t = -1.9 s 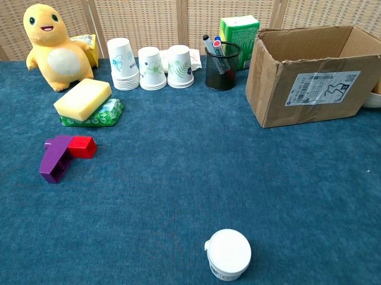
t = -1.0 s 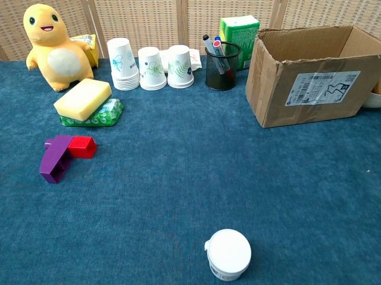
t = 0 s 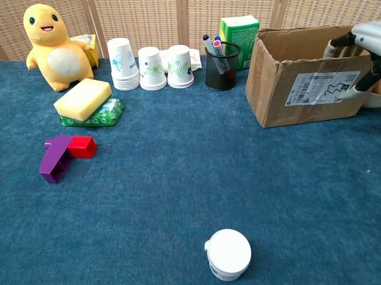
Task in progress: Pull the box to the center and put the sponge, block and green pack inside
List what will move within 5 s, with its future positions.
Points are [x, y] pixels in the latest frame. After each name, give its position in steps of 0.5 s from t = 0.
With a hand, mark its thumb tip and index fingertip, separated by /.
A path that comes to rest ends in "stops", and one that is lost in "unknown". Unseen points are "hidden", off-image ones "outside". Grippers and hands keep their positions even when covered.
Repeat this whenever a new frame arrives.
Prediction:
cardboard box: [314, 76] [321, 42] [287, 55] [226, 80] [214, 85] [215, 91] [218, 95] stops
right robot hand: [336, 97]/[326, 61] [331, 83]/[335, 64] [331, 94]/[328, 80] [279, 113]/[272, 99] [263, 115]/[252, 107] [257, 119]/[209, 103] [254, 116]/[174, 89] [257, 84]/[167, 31] outside outside outside

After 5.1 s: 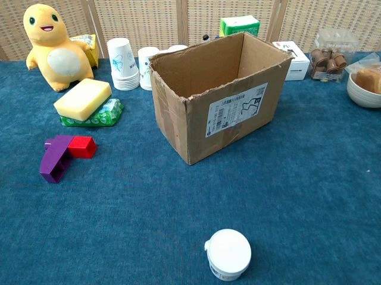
yellow sponge: [83, 99] [83, 99] [83, 99] [83, 99] [80, 102] [80, 83] [96, 14] [174, 17] [202, 32] hidden hidden
left robot hand: outside [5, 113]/[46, 53] [44, 107]/[78, 57] [69, 119]/[100, 75] [74, 122]/[97, 85] [73, 102]/[96, 64] [83, 37]/[110, 0] [166, 42]/[188, 0] [190, 59]/[218, 0] [168, 52]/[199, 0] [71, 93]/[102, 35]

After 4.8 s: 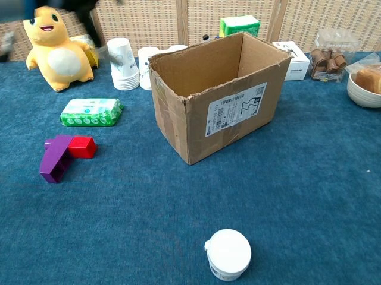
purple and red block: [65, 156] [65, 156] [65, 156] [65, 156] [66, 155] [62, 143] [71, 79] [116, 27] [187, 45] [214, 86] [222, 80]
left robot hand: [119, 64]/[132, 3] [15, 128]/[67, 71] [23, 153]/[78, 101] [37, 173]/[93, 125] [47, 174]/[97, 135] [46, 163]/[92, 124] [57, 104]/[102, 55] [104, 56]/[144, 2] [175, 49]/[208, 0] [178, 49]/[207, 0] [117, 60]/[146, 9]

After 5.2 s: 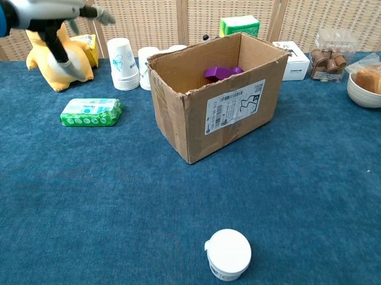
purple and red block: [224, 80] [224, 80] [224, 80] [224, 80] [224, 80] [224, 80] [224, 80] [225, 80] [231, 85] stops
green wipes pack: [92, 113] [92, 113] [92, 113] [90, 119] [90, 97] [113, 26] [166, 16] [201, 31] hidden hidden hidden
left robot hand: [83, 78]/[114, 22] [72, 111]/[99, 65] [82, 126]/[106, 83] [86, 132]/[101, 100] [85, 111]/[100, 76] [109, 41]/[126, 13] [163, 32]/[181, 0] [198, 50]/[215, 2] [200, 52]/[225, 0] [29, 81]/[65, 17] outside

